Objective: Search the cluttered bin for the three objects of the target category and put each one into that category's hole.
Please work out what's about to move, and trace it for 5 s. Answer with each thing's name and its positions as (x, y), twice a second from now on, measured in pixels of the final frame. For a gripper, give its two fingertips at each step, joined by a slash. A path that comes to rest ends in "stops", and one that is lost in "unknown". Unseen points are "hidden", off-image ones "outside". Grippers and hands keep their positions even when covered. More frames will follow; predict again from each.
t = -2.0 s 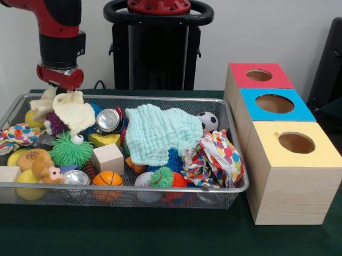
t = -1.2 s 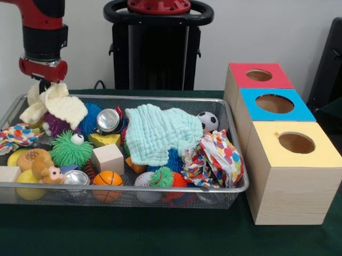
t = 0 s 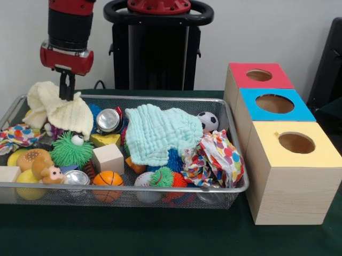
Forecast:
gripper: (64, 98)/(64, 98) (84, 90)/(84, 90) (94, 82)/(94, 82) (94, 84)/(94, 84) (91, 83)/(91, 83) (92, 79)/(92, 79) (109, 84)/(109, 84) (91, 61)/(91, 61) (88, 30)/(88, 30) (115, 37)/(115, 37) (139, 62)/(139, 62)

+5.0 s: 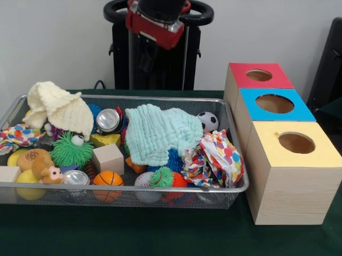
small basketball: (108, 186) (108, 186) (108, 186) (108, 186) (108, 186) (108, 186) (110, 186) (119, 186) (118, 187) (111, 186) (110, 186)
white baseball: (149, 187) (149, 187) (149, 187) (149, 187) (149, 187) (149, 187) (143, 184) (152, 175) (163, 179) (159, 178) (137, 175)
small green spiky ball: (162, 179) (162, 179) (162, 179) (162, 179) (162, 179) (161, 180) (147, 177) (167, 182) (193, 189) (192, 188) (185, 177)
orange spiky ball: (175, 185) (175, 185) (175, 185) (175, 185) (175, 185) (175, 185) (162, 177) (178, 185) (202, 188) (202, 187) (198, 183)
crumpled polka-dot paper: (214, 160) (214, 160) (214, 160) (214, 160) (214, 160) (211, 161) (212, 161) (215, 160) (225, 158) stops
blue puffer toy with eyes: (166, 163) (166, 163) (166, 163) (166, 163) (166, 163) (166, 163) (165, 164) (166, 162) (169, 162) (169, 162) (172, 165)
gripper: (141, 75)/(141, 75) (139, 108)/(139, 108) (156, 108)/(156, 108) (187, 105)/(187, 105) (198, 124)/(198, 124) (136, 177)/(136, 177) (112, 184)/(112, 184) (157, 192)/(157, 192) (173, 193)/(173, 193) (161, 186)/(161, 186) (103, 141)/(103, 141)

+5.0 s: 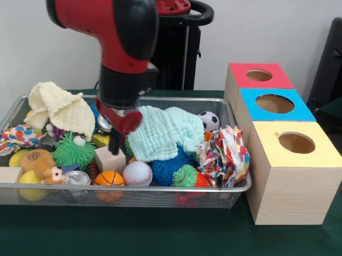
mint green cloth: (162, 131) (162, 131) (162, 131) (162, 132) (162, 132) (162, 132) (162, 134) (161, 135) (159, 138) (142, 144) (127, 147)
small basketball: (110, 186) (111, 184) (111, 183) (111, 183) (111, 183) (111, 183) (111, 183) (109, 186) (106, 186) (91, 177) (97, 180)
white baseball: (137, 175) (140, 174) (140, 174) (140, 174) (140, 174) (140, 174) (140, 174) (137, 175) (134, 176) (93, 163) (69, 157)
blue puffer toy with eyes: (172, 165) (172, 165) (172, 165) (172, 165) (172, 165) (172, 165) (172, 167) (168, 171) (164, 177) (151, 181) (143, 183)
green puffer toy with eyes: (74, 151) (74, 151) (74, 151) (74, 151) (74, 151) (74, 151) (74, 151) (74, 151) (74, 151) (66, 148) (58, 148)
crushed black can: (77, 185) (77, 185) (77, 185) (77, 185) (77, 185) (77, 185) (77, 185) (77, 185) (77, 185) (63, 180) (58, 179)
toy monkey: (50, 171) (50, 171) (50, 171) (50, 171) (50, 171) (50, 171) (50, 171) (50, 171) (50, 171) (38, 170) (32, 170)
toy hamburger: (36, 162) (36, 162) (36, 162) (36, 162) (36, 162) (36, 162) (36, 162) (36, 162) (36, 162) (32, 156) (22, 158)
gripper: (118, 156)/(118, 156) (88, 126)/(88, 126) (108, 141)/(108, 141) (140, 116)/(140, 116) (151, 89)/(151, 89) (176, 120)/(176, 120) (176, 141)/(176, 141) (161, 153)/(161, 153) (157, 161)/(157, 161) (116, 169)/(116, 169) (75, 169)/(75, 169)

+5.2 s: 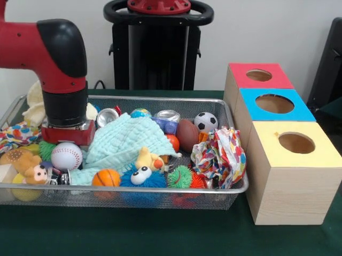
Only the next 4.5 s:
cream cloth: (59, 107) (60, 107) (60, 107) (60, 107) (60, 107) (60, 107) (60, 107) (60, 107) (57, 107) (45, 105)
mint green cloth: (123, 148) (124, 147) (126, 142) (126, 142) (126, 142) (126, 142) (125, 144) (123, 146) (121, 147) (110, 150)
small basketball: (106, 184) (100, 184) (107, 186) (107, 186) (107, 186) (107, 186) (107, 186) (107, 186) (108, 186) (113, 185)
white baseball: (67, 157) (73, 157) (93, 165) stops
green puffer toy with eyes: (56, 148) (58, 148) (63, 148) (63, 148) (63, 148) (63, 148) (62, 147) (61, 147) (60, 147) (57, 144)
crushed black can: (59, 180) (64, 179) (71, 180) (71, 180) (71, 180) (71, 180) (71, 180) (71, 180) (69, 180) (65, 179)
toy monkey: (32, 170) (39, 169) (50, 167) (50, 167) (50, 167) (50, 167) (50, 167) (50, 167) (50, 166) (47, 164)
gripper: (74, 169)/(74, 169) (78, 166)/(78, 166) (96, 127)/(96, 127) (75, 77)/(75, 77) (119, 92)/(119, 92) (141, 96)/(141, 96) (125, 127)/(125, 127) (122, 135)/(122, 135) (124, 135)/(124, 135) (69, 150)/(69, 150)

